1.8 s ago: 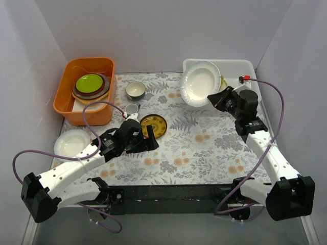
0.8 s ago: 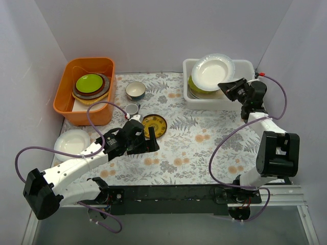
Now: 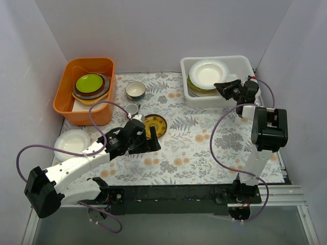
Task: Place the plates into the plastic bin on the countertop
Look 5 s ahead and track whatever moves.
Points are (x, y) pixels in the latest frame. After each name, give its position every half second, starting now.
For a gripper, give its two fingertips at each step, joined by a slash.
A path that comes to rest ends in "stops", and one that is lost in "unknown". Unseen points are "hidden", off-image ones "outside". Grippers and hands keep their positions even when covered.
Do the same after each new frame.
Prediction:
robot's left gripper: (143, 150)/(160, 147) (143, 150)/(160, 147) (143, 151)/(160, 148) (142, 151)/(160, 149) (142, 150)/(160, 147) (141, 151)/(159, 148) (136, 151)/(154, 148) (121, 152)/(139, 145) (101, 152)/(119, 142) (98, 143)/(116, 136) (92, 129)/(112, 125)
robot's right gripper: (215, 84)/(215, 84) (214, 84)/(214, 84) (215, 81)/(215, 84) (216, 81)/(217, 86) (224, 84)/(225, 90) (225, 80)/(229, 84) (201, 99)/(207, 101) (175, 130)/(182, 130) (175, 140)/(182, 140) (175, 143)/(182, 144) (174, 145)/(181, 146)

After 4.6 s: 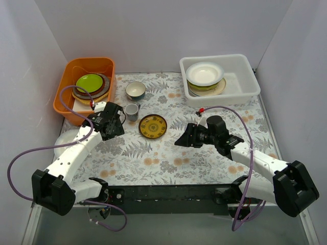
white fluted plate: (72, 144) (72, 144) (72, 144) (72, 144) (72, 144) (71, 144) (70, 144) (70, 143) (75, 143) (85, 141) (93, 140)
robot's left gripper: (96, 140)/(116, 133) (92, 129)/(112, 126) (84, 128)/(104, 125) (84, 143)/(103, 143) (81, 145)/(95, 146) (84, 147)/(92, 147) (84, 149)/(87, 150) (82, 149)/(84, 149) (85, 146)/(87, 146) (96, 143)/(98, 143) (106, 143)/(107, 143)
robot's right gripper: (175, 143)/(182, 144) (174, 145)/(181, 146) (173, 146)/(179, 147) (172, 148)/(177, 149) (171, 148)/(177, 150) (171, 149)/(176, 150) (173, 150)/(178, 151) (174, 151)/(179, 152) (174, 151)/(179, 152) (175, 152)/(180, 154) (175, 152)/(181, 154)

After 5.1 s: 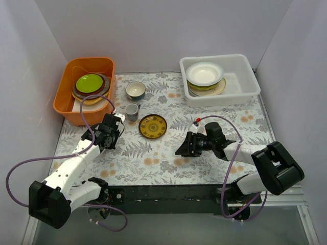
white fluted plate: (95, 140) (111, 140) (125, 137) (139, 141) (145, 147) (158, 149) (166, 154) stops
robot's left gripper: (108, 143)/(110, 144) (125, 143)/(126, 144) (135, 142)/(136, 142) (146, 149)/(147, 149) (156, 155)/(157, 156) (171, 160)/(172, 161) (181, 164)/(184, 166) (182, 161)/(192, 170) (178, 155)/(192, 165) (149, 132)/(166, 134) (144, 134)/(161, 133)
robot's right gripper: (175, 153)/(181, 154) (175, 151)/(180, 152) (173, 147)/(179, 148) (173, 146)/(178, 148) (175, 147)/(181, 149) (192, 152)/(199, 155) (195, 155)/(201, 160) (195, 155)/(201, 159) (194, 155)/(200, 159) (193, 153)/(198, 157) (184, 159)/(188, 161)

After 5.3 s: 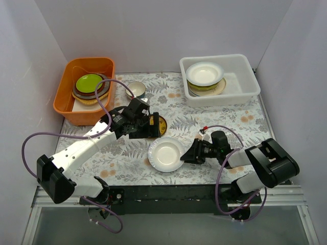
white fluted plate: (167, 154) (165, 155) (165, 149) (167, 136) (172, 114) (186, 86) (201, 74) (208, 70) (206, 71) (205, 72) (204, 72)
robot's left gripper: (143, 137)/(160, 136) (142, 138)/(159, 137) (140, 139)/(157, 137) (138, 142)/(155, 141) (136, 145)/(153, 145) (135, 150)/(152, 150) (136, 154)/(153, 154) (135, 157)/(152, 157) (136, 159)/(152, 159) stops
robot's right gripper: (180, 158)/(183, 160) (177, 155)/(178, 155) (178, 153)/(178, 153) (179, 135)/(179, 135) (186, 113)/(186, 114) (200, 85)/(200, 85) (214, 75)/(214, 75) (219, 72)/(219, 73) (217, 75)/(218, 75) (216, 75)/(218, 77) (216, 74)/(218, 78)

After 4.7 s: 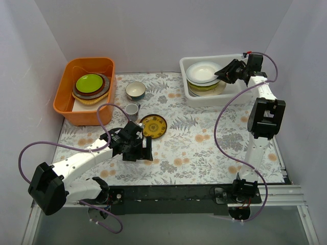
robot's left gripper: (136, 160)/(152, 159) (138, 161)/(153, 160) (138, 164)/(154, 161) (141, 161)/(157, 155) (142, 159)/(157, 151) (140, 156)/(155, 148) (137, 148)/(153, 139) stops
robot's right gripper: (216, 74)/(218, 77) (217, 75)/(220, 79) (221, 83)/(224, 87) (202, 105)/(207, 107) (185, 132)/(192, 134) (173, 136)/(182, 139) (165, 131)/(171, 135) (163, 129)/(166, 131) (162, 130)/(163, 130) stops

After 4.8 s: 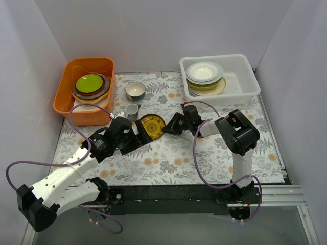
yellow patterned plate: (151, 127) (154, 124) (164, 106) (191, 79) (204, 71) (206, 63) (204, 65) (203, 68) stops
robot's left gripper: (135, 147)/(152, 139) (136, 147)/(152, 139) (138, 145)/(154, 137) (141, 146)/(156, 138) (142, 148)/(157, 140) (142, 152)/(157, 144) (142, 155)/(157, 147) (142, 157)/(157, 150) (142, 158)/(157, 150) (141, 160)/(156, 152) (141, 161)/(155, 153)
robot's right gripper: (163, 130)/(163, 130) (166, 127)/(166, 127) (176, 112)/(176, 112) (204, 84)/(204, 84) (215, 78)/(215, 78) (217, 70)/(217, 70) (214, 70)/(214, 70) (213, 75)/(213, 75) (211, 75)/(212, 77) (210, 75)/(216, 82) (212, 83)/(219, 91)

